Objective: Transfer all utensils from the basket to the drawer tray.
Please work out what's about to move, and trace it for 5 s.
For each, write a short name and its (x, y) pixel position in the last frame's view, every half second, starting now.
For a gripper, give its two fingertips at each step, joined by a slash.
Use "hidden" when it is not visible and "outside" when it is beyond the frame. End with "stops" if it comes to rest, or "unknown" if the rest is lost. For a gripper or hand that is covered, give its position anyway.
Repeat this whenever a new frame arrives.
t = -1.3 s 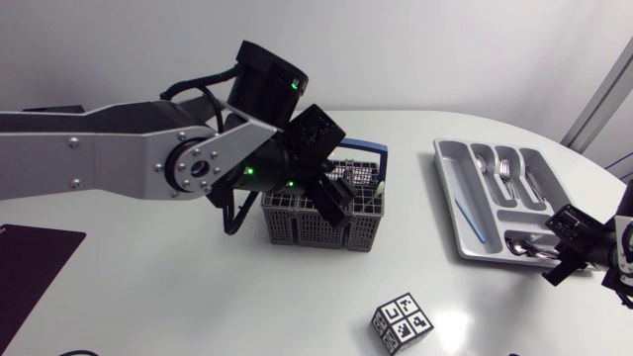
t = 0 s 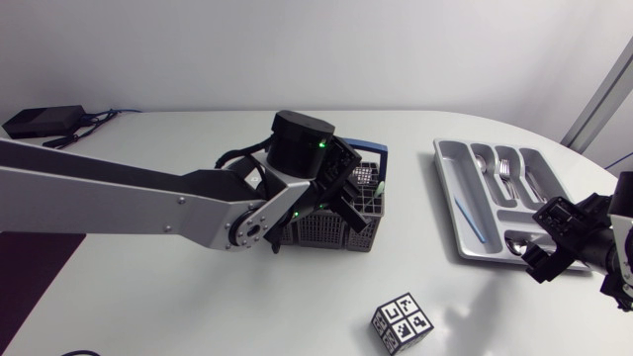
blue straw: (342, 196) (341, 186) (339, 176) (337, 166) (354, 169) (374, 181) (394, 193) (413, 205) (492, 195) (469, 211) (466, 218)
robot's left gripper: (345, 174)/(352, 180) (345, 164)/(345, 165) (340, 152)/(340, 152) (333, 115)/(334, 115) (345, 122)/(346, 122) (366, 154)/(366, 154) (366, 155)/(369, 156) (341, 124)/(369, 127) (337, 142)/(366, 153) (347, 176)/(373, 194) (360, 177)/(380, 191)
robot's right gripper: (523, 241)/(560, 209) (520, 239)/(557, 207) (519, 240)/(556, 207) (498, 236)/(534, 200) (410, 236)/(435, 189) (360, 226)/(378, 198) (363, 212)/(364, 210) (405, 219)/(405, 219) (479, 202)/(479, 202) (477, 206)/(482, 206) (463, 204)/(493, 204)

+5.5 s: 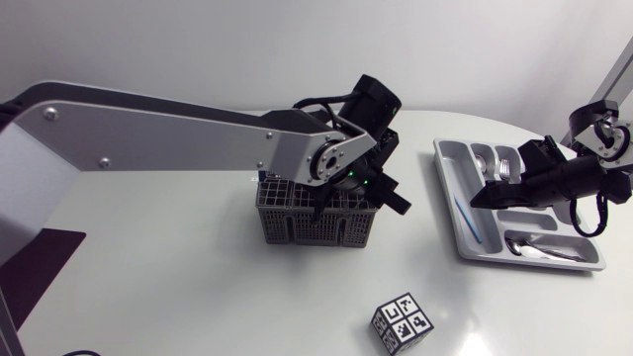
green plastic spoon: hidden hidden (365, 195) (369, 193) (378, 183) (388, 175) (398, 195) (406, 212) (424, 217) (478, 215) (561, 216)
robot's left gripper: (368, 183)/(379, 191) (371, 187)/(374, 189) (378, 173)/(378, 173) (379, 169)/(379, 169) (389, 167)/(390, 167) (395, 160)/(395, 160) (401, 177)/(401, 178) (412, 195)/(412, 195) (398, 179)/(414, 199) (316, 116)/(350, 132) (270, 115)/(305, 130)
robot's right gripper: (463, 202)/(494, 201) (464, 202)/(496, 200) (464, 202)/(496, 201) (461, 200)/(493, 198) (461, 194)/(493, 188) (439, 205)/(462, 180) (404, 254)/(411, 204) (389, 232)/(392, 213) (394, 228)/(394, 227) (479, 210)/(479, 210) (559, 215)/(559, 215)

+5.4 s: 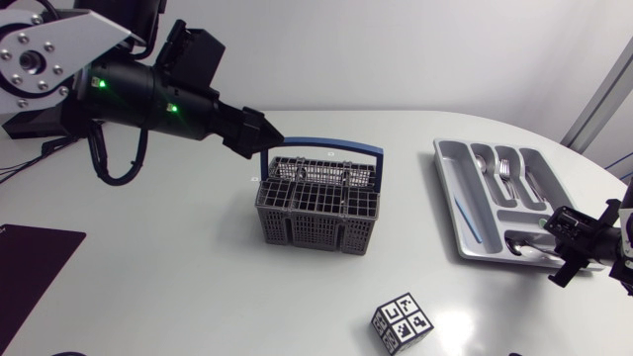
green plastic spoon: (562, 235) (558, 242) (554, 248) stops
grey cutlery basket with blue handle: (319, 199) (319, 199) (319, 199) (316, 198) (311, 196) stops
robot's left gripper: (245, 131)/(278, 146) (218, 151)/(249, 166) (210, 185)/(239, 201) (231, 200)/(258, 217) (233, 202)/(260, 221) (214, 186)/(243, 204) (216, 189)/(244, 206) (221, 190)/(249, 208) (218, 189)/(246, 208) (190, 172)/(224, 190) (142, 155)/(186, 172)
robot's right gripper: (553, 237)/(555, 234) (549, 247)/(579, 214) (441, 217)/(474, 184) (385, 220)/(414, 194) (366, 202)/(394, 177) (365, 200)/(394, 175) (364, 201)/(393, 176) (366, 196)/(395, 171) (366, 195)/(395, 171) (375, 207)/(404, 182) (424, 179)/(466, 154)

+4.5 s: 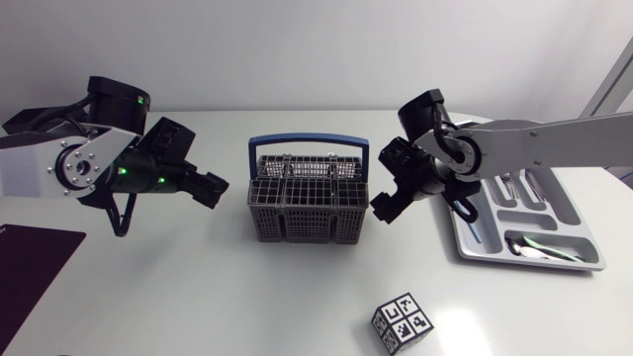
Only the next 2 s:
robot's left gripper: (190, 172)/(224, 190) (142, 155)/(186, 172) (114, 165)/(162, 174) (100, 170)/(152, 180) (88, 199)/(142, 207)
robot's right gripper: (375, 207)/(404, 182) (424, 179)/(466, 154) (483, 172)/(541, 152) (509, 191)/(576, 176) (499, 210)/(560, 204)

